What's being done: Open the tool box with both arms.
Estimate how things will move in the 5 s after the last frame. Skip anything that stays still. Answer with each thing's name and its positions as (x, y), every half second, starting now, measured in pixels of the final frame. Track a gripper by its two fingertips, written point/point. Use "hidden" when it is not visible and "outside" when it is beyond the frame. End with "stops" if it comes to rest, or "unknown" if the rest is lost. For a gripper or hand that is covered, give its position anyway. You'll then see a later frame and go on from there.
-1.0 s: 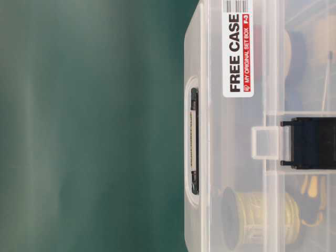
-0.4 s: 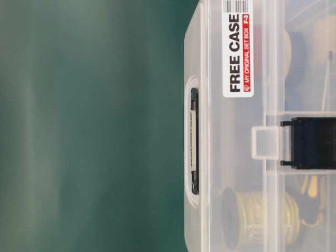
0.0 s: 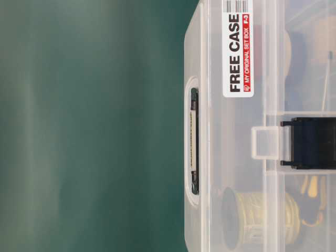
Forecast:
translucent plastic toolbox lid: (227, 140) (227, 140) (227, 140) (221, 138) (200, 136) (179, 134) (170, 135) (166, 135) (169, 135) (177, 135) (186, 135)
left gripper: outside outside outside outside outside outside outside (151, 241)/(67, 251) (155, 237)/(62, 251) (158, 242)/(65, 251) (160, 250)/(73, 251)
right gripper: outside outside outside outside outside outside outside (150, 30)/(57, 1) (154, 34)/(55, 4) (158, 25)/(61, 3) (163, 11)/(73, 0)

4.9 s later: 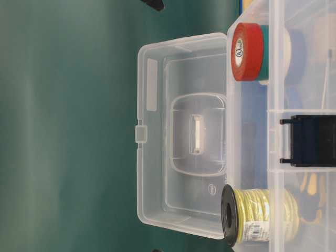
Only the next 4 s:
left gripper: (159, 250)/(71, 251) (164, 249)/(81, 251) outside outside outside outside outside outside outside
right gripper: (162, 9)/(71, 0) (168, 16)/(78, 0) outside outside outside outside outside outside outside

